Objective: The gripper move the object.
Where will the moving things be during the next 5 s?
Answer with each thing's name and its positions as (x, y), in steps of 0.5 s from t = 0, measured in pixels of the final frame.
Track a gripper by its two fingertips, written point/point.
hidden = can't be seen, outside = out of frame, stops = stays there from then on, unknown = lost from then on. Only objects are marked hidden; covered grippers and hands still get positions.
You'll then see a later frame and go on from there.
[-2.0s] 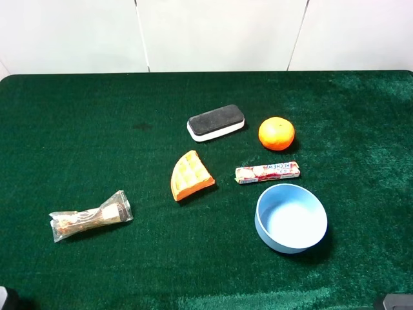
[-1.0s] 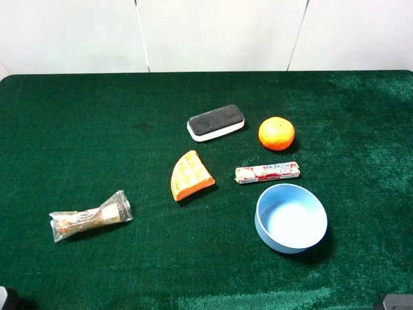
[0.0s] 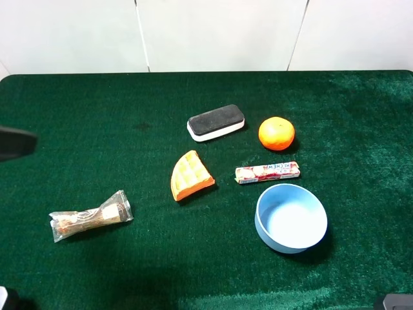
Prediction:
black robot gripper: (34, 146)/(35, 139) (102, 146)/(103, 138) (169, 146)/(170, 138) (218, 153)/(219, 142) (244, 166)/(243, 152) (251, 179)/(248, 160) (253, 188)/(249, 167) (254, 193)/(249, 170) (254, 191)/(250, 171) (254, 185)/(251, 171) (255, 183)/(252, 170)

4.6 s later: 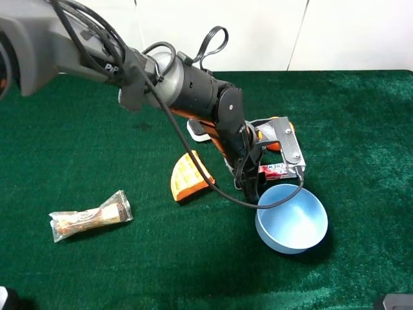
Hi-Chew candy pack: (267, 172) (268, 172) (271, 167) (272, 150) (231, 138) (157, 123) (103, 126) (89, 141) (94, 153) (97, 158) (100, 164)
black robot gripper: (254, 185)/(252, 171) (255, 183)/(252, 170) (256, 178)/(254, 165) (256, 161)/(254, 148) (219, 149)/(215, 136) (145, 138)/(139, 124) (94, 142)/(86, 129) (84, 156)/(75, 144) (90, 168)/(81, 156) (93, 172)/(84, 162) (97, 177)/(88, 167)

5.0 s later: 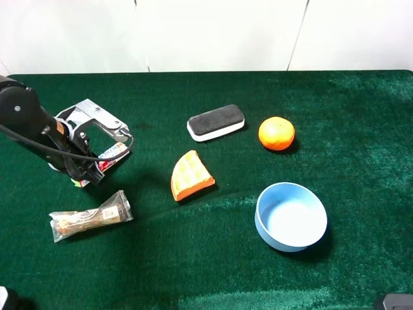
black robot gripper: (97, 177)/(88, 167) (98, 179)/(87, 167) (98, 180)/(85, 166) (100, 182)/(83, 165) (91, 163)/(76, 144) (69, 153)/(57, 135) (5, 176)/(2, 167) outside outside outside outside

